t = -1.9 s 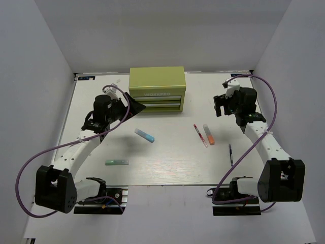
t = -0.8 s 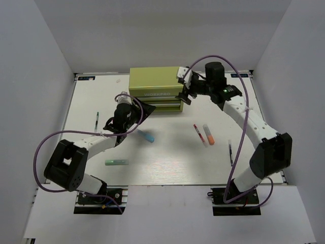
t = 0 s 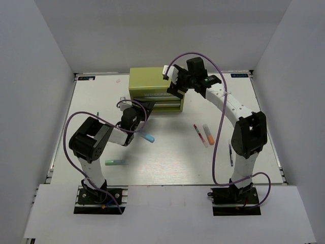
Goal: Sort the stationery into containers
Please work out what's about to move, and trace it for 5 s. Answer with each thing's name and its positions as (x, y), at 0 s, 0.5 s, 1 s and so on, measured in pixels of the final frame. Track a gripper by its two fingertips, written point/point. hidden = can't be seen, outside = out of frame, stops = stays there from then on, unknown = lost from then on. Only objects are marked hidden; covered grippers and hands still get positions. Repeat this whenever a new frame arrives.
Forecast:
robot's left gripper: (152, 108)/(155, 101) (154, 101)/(156, 96) (157, 101)/(159, 96) (158, 99)/(159, 95) (159, 97)/(159, 96) (158, 100)/(158, 99) (158, 109)/(158, 108) (157, 116)/(160, 108) (160, 117)/(166, 111) (142, 118)/(155, 110) (118, 131)/(133, 124)
robot's right gripper: (171, 92)/(175, 78) (172, 93)/(175, 78) (172, 93)/(176, 78) (172, 92)/(176, 77) (173, 92)/(176, 77) (173, 92)/(176, 77) (173, 91)/(176, 77) (172, 92)/(176, 77) (179, 100)/(184, 84) (200, 118)/(205, 113) (204, 132)/(213, 127)

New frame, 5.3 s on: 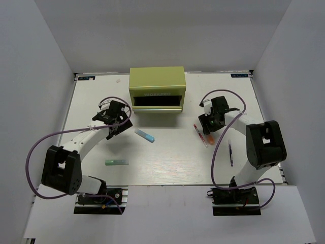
orange highlighter: (209, 134) (210, 130) (187, 107) (167, 103) (155, 105) stops
blue highlighter: (145, 135) (145, 135) (145, 135) (145, 135) (144, 136) (139, 138) (137, 127) (147, 99) (151, 100) stops
robot's left gripper: (113, 134)/(127, 126) (112, 134)/(125, 124) (126, 142)/(135, 129) (134, 140)/(143, 126) (138, 144)/(147, 132) (138, 148)/(142, 143) (137, 131)/(139, 127) (149, 99)/(151, 95) (151, 103)/(156, 93) (148, 98)/(148, 98) (126, 92)/(140, 83)
robot's right gripper: (205, 133)/(213, 129) (206, 130)/(209, 129) (185, 105)/(186, 100) (161, 95)/(160, 90) (161, 101)/(162, 86) (163, 102)/(165, 87) (173, 107)/(175, 99) (184, 111)/(185, 110) (185, 113)/(187, 108) (173, 132)/(172, 126) (141, 159)/(138, 148)

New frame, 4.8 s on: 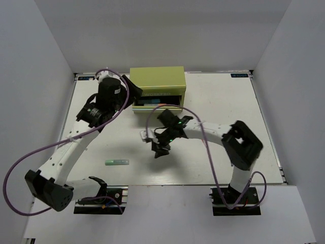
green highlighter: (117, 162) (117, 162) (116, 161) (133, 163) (150, 131) (158, 106) (162, 101) (161, 103) hidden hidden hidden
robot's left gripper: (130, 99)/(142, 90) (122, 91)/(138, 83) (122, 92)/(137, 84) (117, 99)/(132, 89) (112, 107)/(126, 96) (106, 117)/(120, 106) (96, 125)/(110, 115) (93, 125)/(105, 118) (88, 126)/(100, 118) (102, 120)/(113, 112) (131, 123)/(138, 113)
robot's right gripper: (154, 157)/(152, 149) (130, 167)/(126, 155) (121, 164)/(121, 155) (135, 163)/(135, 159) (156, 131)/(156, 127) (167, 105)/(167, 100) (164, 104)/(165, 94) (159, 112)/(159, 112) (155, 113)/(155, 113) (160, 101)/(160, 101) (162, 112)/(165, 102)

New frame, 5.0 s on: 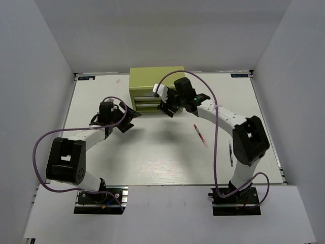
red pen: (201, 136) (201, 136) (201, 136) (201, 136) (201, 136) (201, 136) (201, 136) (201, 136) (201, 136) (201, 134) (196, 124)
robot's left gripper: (133, 124)/(140, 114) (151, 112)/(154, 104) (155, 107)/(157, 99) (157, 104)/(158, 100) (157, 106)/(157, 104) (156, 116)/(157, 113) (157, 117)/(163, 109) (140, 121)/(151, 111) (111, 119)/(124, 110) (94, 123)/(108, 116) (91, 129)/(105, 123)
robot's right gripper: (161, 111)/(165, 100) (168, 89)/(169, 86) (169, 89)/(171, 85) (167, 91)/(171, 84) (166, 89)/(171, 79) (166, 89)/(171, 79) (167, 91)/(172, 79) (181, 108)/(184, 100) (193, 130)/(198, 125) (196, 133)/(200, 130) (196, 133)/(196, 133)

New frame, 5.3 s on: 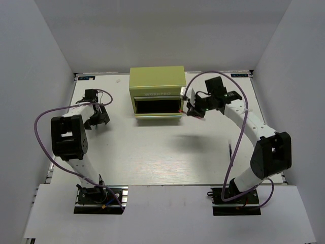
red pen: (192, 115) (174, 106) (166, 106) (164, 110) stops
green pen: (96, 123) (96, 123) (100, 122) (110, 112) (126, 101) (144, 98) (152, 102) hidden hidden hidden hidden
robot's left gripper: (91, 129)/(104, 124) (92, 128)/(103, 124) (96, 127)/(100, 125) (107, 126)/(108, 126) (125, 106)/(126, 106) (144, 96)/(145, 97) (152, 102)/(153, 104) (150, 98)/(154, 106) (143, 94)/(154, 104) (133, 121)/(148, 122) (125, 122)/(141, 120)
robot's right gripper: (187, 114)/(187, 114) (164, 99)/(164, 99) (158, 106)/(158, 99) (166, 112)/(168, 101) (183, 110)/(183, 110) (192, 113)/(192, 113) (197, 113)/(198, 112) (198, 117)/(204, 109) (216, 117)/(222, 114) (228, 138)/(236, 134) (228, 150)/(234, 147)

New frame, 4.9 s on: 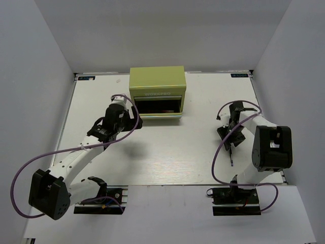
dark blue pen: (231, 154) (234, 154) (208, 117) (169, 105) (161, 108) (155, 112) hidden hidden hidden hidden hidden
robot's left gripper: (126, 122)/(141, 121) (124, 122)/(140, 118) (126, 128)/(140, 121) (127, 131)/(140, 123) (126, 132)/(139, 123) (126, 132)/(139, 124) (126, 131)/(139, 123) (125, 131)/(138, 123) (125, 128)/(138, 120) (129, 123)/(143, 117) (130, 122)/(144, 117)
robot's right gripper: (227, 149)/(235, 146) (231, 150)/(232, 149) (207, 115)/(207, 115) (164, 105)/(164, 104) (159, 107)/(158, 99) (160, 119)/(160, 119) (161, 119)/(161, 119) (163, 106)/(163, 106) (164, 115)/(168, 103) (205, 90)/(219, 86) (212, 101)/(226, 98)

